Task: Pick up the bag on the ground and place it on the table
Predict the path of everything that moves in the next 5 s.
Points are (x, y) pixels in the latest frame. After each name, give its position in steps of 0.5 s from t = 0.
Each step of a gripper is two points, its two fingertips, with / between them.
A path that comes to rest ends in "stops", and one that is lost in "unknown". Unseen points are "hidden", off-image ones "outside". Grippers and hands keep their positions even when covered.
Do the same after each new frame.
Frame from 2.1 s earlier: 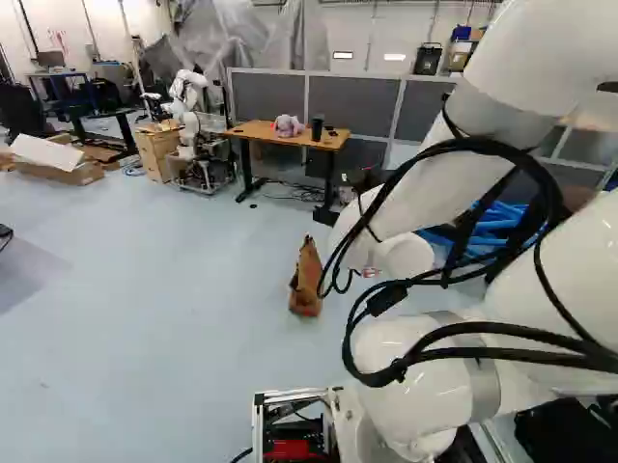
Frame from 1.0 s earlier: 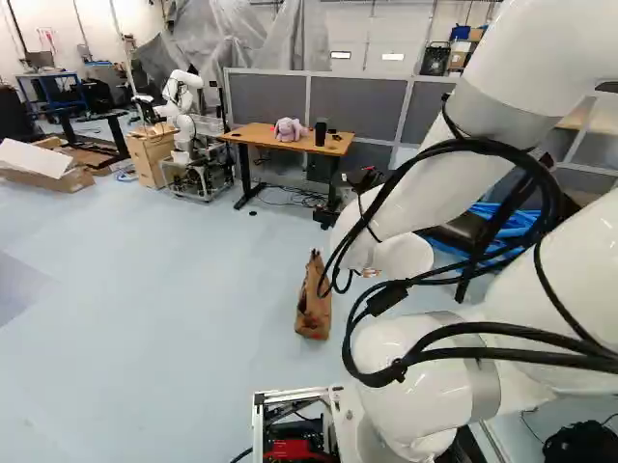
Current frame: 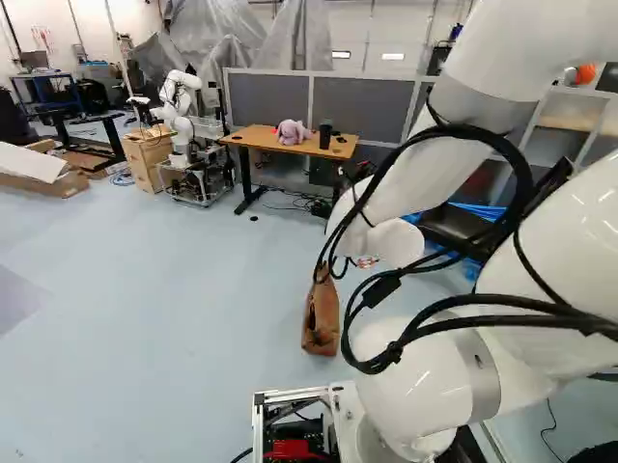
robot's right gripper: (317, 208)/(357, 208) (314, 206)/(353, 207) (312, 212)/(349, 214) (312, 223)/(346, 227) (310, 230)/(342, 236) (304, 233)/(335, 239) (303, 240)/(333, 245) (303, 246)/(332, 252) (302, 253)/(331, 258) (302, 259)/(330, 264) (301, 265)/(330, 270)

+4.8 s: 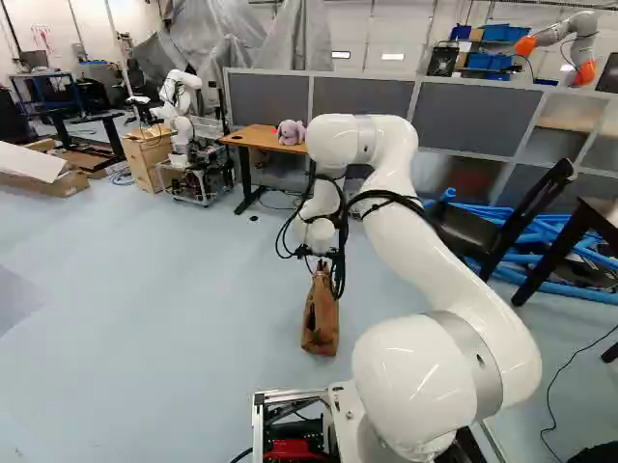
brown paper bag: (321, 312) (321, 312) (321, 312) (321, 312) (321, 312) (321, 312) (321, 312) (319, 313) (315, 311) (312, 307) (312, 302)
robot's right gripper: (301, 262)/(330, 267) (301, 268)/(329, 273) (301, 274)/(328, 278) (300, 279)/(327, 284) (300, 285)/(327, 289) (299, 290)/(326, 294) (299, 295)/(325, 299) (303, 297)/(321, 300) (311, 297)/(313, 297) (312, 292)/(313, 293) (312, 287)/(314, 288)

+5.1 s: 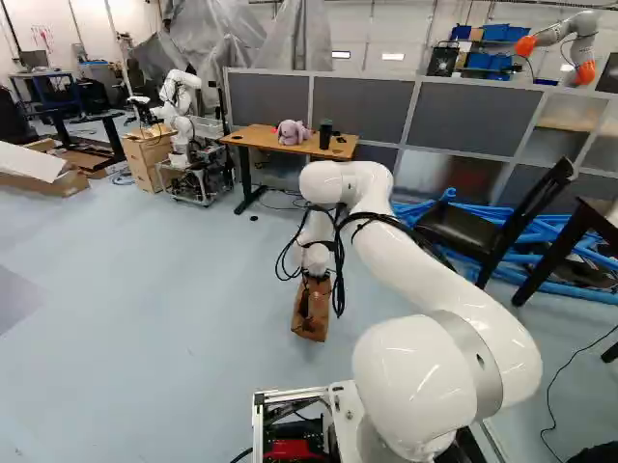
brown paper bag: (312, 301) (312, 296) (312, 291) (312, 286) (312, 280) (312, 275) (312, 269) (311, 266) (309, 262) (309, 259) (311, 257)
robot's right gripper: (312, 286)/(314, 287) (313, 281)/(314, 281) (314, 276)/(315, 276) (314, 270)/(316, 270) (315, 264)/(316, 265) (315, 258)/(317, 259) (316, 252)/(317, 252) (314, 247)/(316, 247) (312, 244)/(314, 244) (311, 241)/(312, 241) (312, 238)/(313, 238)

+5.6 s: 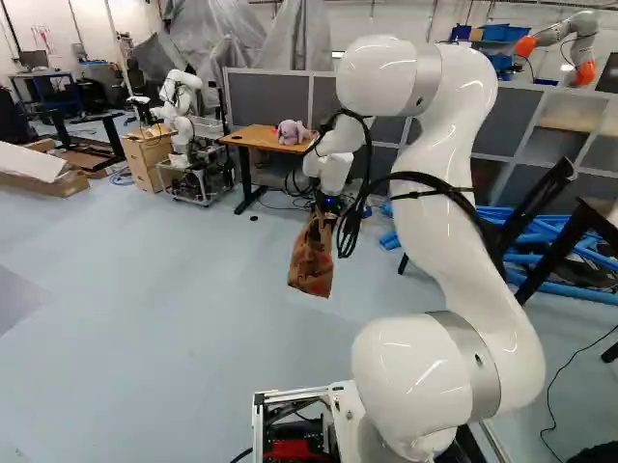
brown paper bag: (313, 254) (321, 249) (330, 245) (339, 240) (347, 235) (352, 228) (352, 218) (353, 208) (353, 197) (355, 186) (356, 175)
robot's right gripper: (315, 234)/(317, 234) (321, 231)/(323, 231) (328, 228)/(330, 228) (335, 225)/(336, 225) (342, 221)/(344, 221) (345, 212)/(347, 212) (346, 202)/(347, 202) (346, 191)/(348, 191) (347, 181)/(349, 181) (348, 172)/(350, 172) (349, 162)/(351, 162)

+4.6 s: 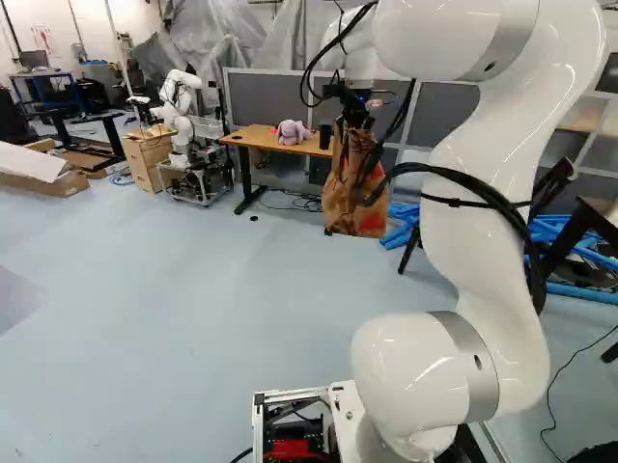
brown paper bag: (355, 184) (356, 173) stops

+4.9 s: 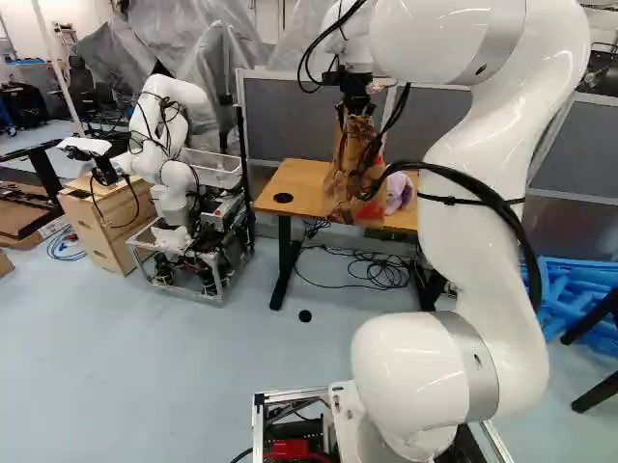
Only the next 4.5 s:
brown paper bag: (353, 173) (354, 173) (354, 173) (353, 173) (352, 173) (343, 175) (333, 179) (330, 182) stops
robot's right gripper: (349, 159)/(351, 159) (349, 159)/(351, 159) (349, 159)/(351, 159) (349, 159)/(351, 159) (348, 159)/(350, 159) (337, 161)/(339, 161) (327, 166)/(328, 166) (325, 170)/(327, 169) (317, 169)/(335, 168) (310, 157)/(345, 155)

